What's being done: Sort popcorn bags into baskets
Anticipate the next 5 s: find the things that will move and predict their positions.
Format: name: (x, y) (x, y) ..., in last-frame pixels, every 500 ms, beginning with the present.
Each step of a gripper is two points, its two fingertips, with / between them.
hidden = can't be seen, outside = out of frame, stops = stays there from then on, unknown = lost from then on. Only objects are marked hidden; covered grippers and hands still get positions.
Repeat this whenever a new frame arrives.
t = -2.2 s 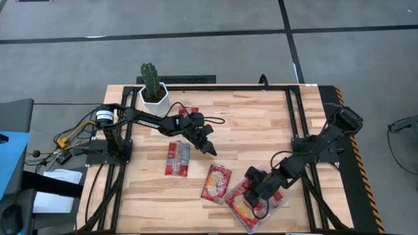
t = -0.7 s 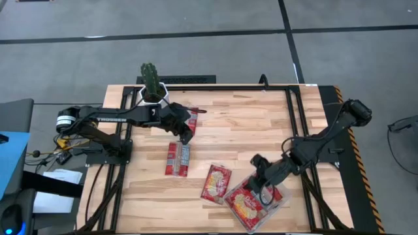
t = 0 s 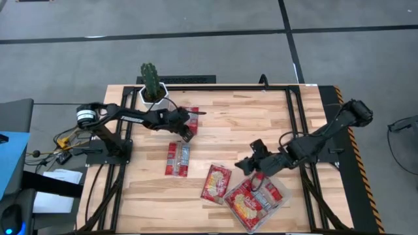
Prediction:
red popcorn bag: (187, 121) (202, 138) (201, 138) (203, 138) (206, 138) (207, 138) (208, 138) (208, 139) (208, 139) (225, 156) (247, 175)
robot's left gripper: (187, 128)/(190, 130) (205, 145)/(207, 147) (191, 136)/(191, 136) (193, 138)/(193, 138) (194, 142)/(194, 142) (197, 136)/(197, 136) (198, 138)/(198, 138) (197, 138)/(197, 138) (198, 138)/(198, 138) (191, 130)/(191, 130) (188, 133)/(188, 133)
robot's right gripper: (235, 164)/(240, 162) (229, 132)/(236, 131) (218, 136)/(224, 134) (209, 142)/(215, 140) (209, 140)/(215, 138) (212, 136)/(218, 134) (213, 135)/(220, 133) (210, 139)/(215, 137) (212, 140)/(212, 139) (224, 141)/(224, 141) (268, 185)/(268, 184)

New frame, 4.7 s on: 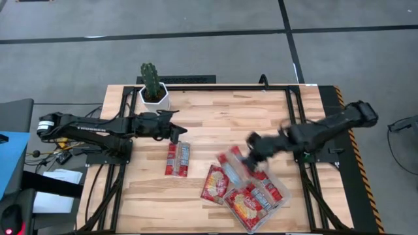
red popcorn bag: (236, 167) (255, 181) (266, 189) stops
red popcorn bag: (216, 184) (216, 184) (216, 184) (216, 184) (216, 176) (215, 163) (215, 156) (215, 153) (214, 151) (215, 149) (228, 155)
robot's left gripper: (187, 130)/(187, 130) (189, 134)/(189, 134) (194, 143)/(194, 144) (210, 163)/(210, 163) (213, 177)/(213, 177) (209, 155)/(209, 155) (207, 149)/(207, 149) (206, 145)/(206, 145) (207, 144)/(207, 144) (207, 145)/(207, 145) (203, 140)/(203, 140)
robot's right gripper: (240, 160)/(240, 160) (271, 186)/(271, 186) (267, 187)/(271, 184) (263, 181)/(268, 176) (260, 177)/(264, 172) (250, 156)/(256, 152) (232, 144)/(240, 142) (224, 152)/(233, 151) (216, 154)/(224, 154) (218, 154)/(218, 154) (228, 154)/(229, 154)

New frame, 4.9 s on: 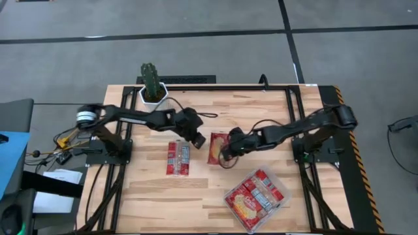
red popcorn bag: (220, 149) (257, 181) (261, 187) (265, 192) stops
red popcorn bag: (178, 158) (178, 158) (178, 158) (178, 158) (178, 158) (181, 156) (186, 156) (192, 158) (197, 158) (228, 177) (247, 204)
robot's left gripper: (205, 142)/(205, 142) (197, 136)/(197, 136) (195, 137)/(195, 137) (184, 143)/(186, 146) (173, 158)/(173, 158) (171, 156)/(171, 156) (180, 160)/(180, 160) (183, 160)/(183, 160) (187, 160)/(187, 160) (174, 140)/(174, 140) (179, 142)/(180, 144)
robot's right gripper: (225, 152)/(225, 152) (263, 180)/(263, 180) (273, 192)/(273, 190) (273, 194)/(276, 186) (251, 174)/(254, 166) (211, 154)/(217, 150) (197, 156)/(203, 154) (193, 158)/(198, 157) (194, 151)/(194, 151) (229, 172)/(229, 171) (255, 203)/(256, 203)

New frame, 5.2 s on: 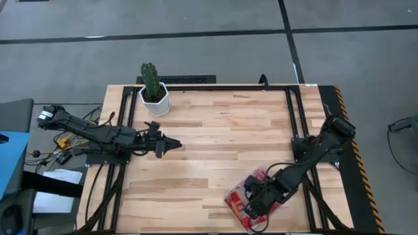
robot's left gripper: (181, 141)/(181, 144) (179, 139)/(179, 142) (166, 123)/(164, 127) (152, 108)/(152, 113) (163, 122)/(164, 126) (164, 126)/(166, 129) (165, 131)/(167, 134) stops
robot's right gripper: (250, 203)/(251, 201) (250, 203)/(254, 195) (262, 179)/(262, 171) (287, 133)/(283, 121) (285, 135)/(281, 126) (272, 150)/(268, 140) (264, 147)/(263, 138) stops

